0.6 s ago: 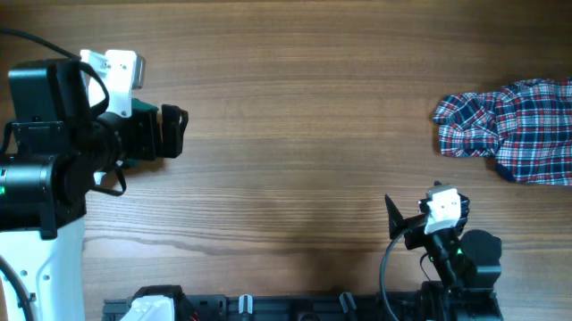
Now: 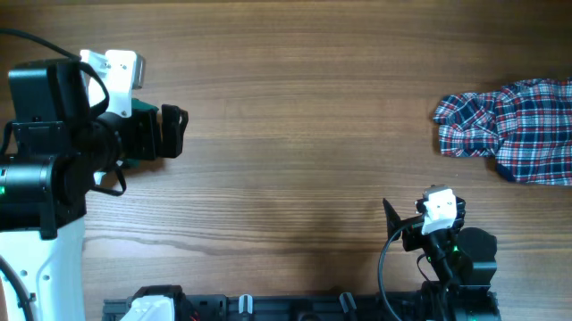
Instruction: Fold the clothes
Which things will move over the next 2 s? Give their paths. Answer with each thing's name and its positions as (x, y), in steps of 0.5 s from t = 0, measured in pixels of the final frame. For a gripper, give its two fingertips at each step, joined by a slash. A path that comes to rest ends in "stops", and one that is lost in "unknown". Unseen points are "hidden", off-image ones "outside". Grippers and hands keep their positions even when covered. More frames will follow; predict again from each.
robot's left gripper: (129, 110)/(185, 117) (134, 101)/(192, 112) (168, 159)/(216, 173) (174, 175)/(220, 190) (176, 173)/(221, 188)

